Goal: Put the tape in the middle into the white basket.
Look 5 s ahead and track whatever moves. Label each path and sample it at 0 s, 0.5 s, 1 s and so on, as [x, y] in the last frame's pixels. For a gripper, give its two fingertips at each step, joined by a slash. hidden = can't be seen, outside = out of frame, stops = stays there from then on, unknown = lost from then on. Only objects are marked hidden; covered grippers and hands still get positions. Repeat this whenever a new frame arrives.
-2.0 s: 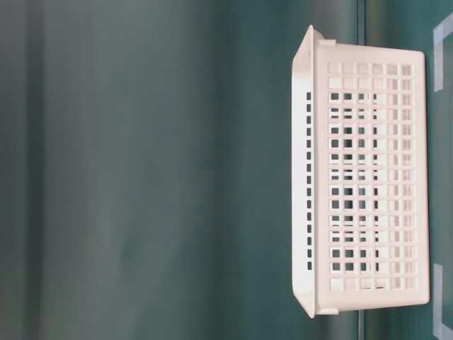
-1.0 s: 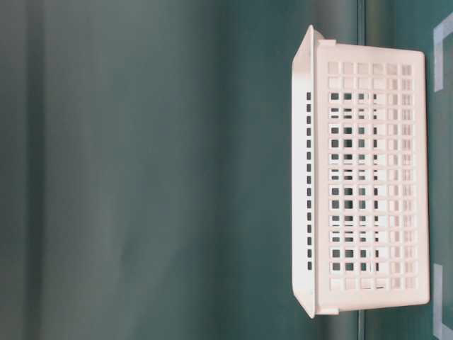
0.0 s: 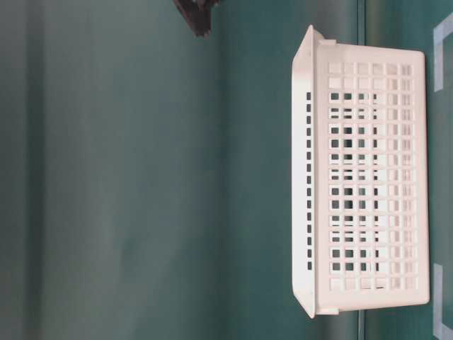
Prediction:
black robot gripper: [214, 4]/[204, 35] [270, 47]/[254, 70] [317, 74]/[295, 94] [368, 101]/[339, 117] [408, 123]/[374, 134] [442, 150]/[408, 157] outside outside outside outside outside

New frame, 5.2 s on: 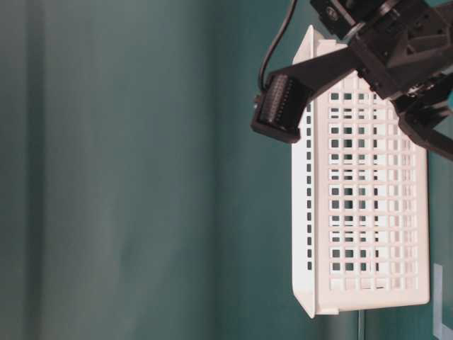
teal tape roll: hidden hidden hidden [389, 195] [330, 184] [282, 172] [270, 155] [265, 139] [316, 130] [398, 123] [401, 123]
black robot gripper: outside outside outside [399, 205]/[374, 195] [334, 194]/[322, 184] [283, 184]/[280, 173] [271, 168]/[269, 155] [266, 153]/[264, 140] [260, 148]/[259, 135] [254, 147]/[252, 135] [247, 153]/[244, 143]

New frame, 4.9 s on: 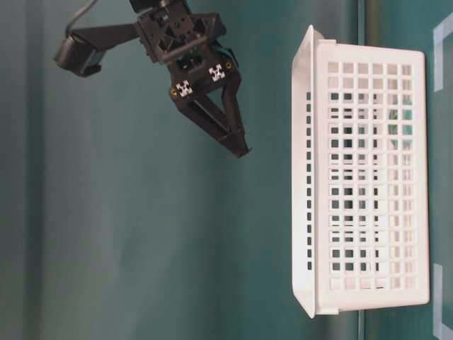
black robot gripper: [243, 155]/[241, 142] [260, 146]/[252, 144] [272, 128]/[257, 137] [267, 60]/[252, 83] [266, 2]/[254, 36] outside outside outside outside outside outside

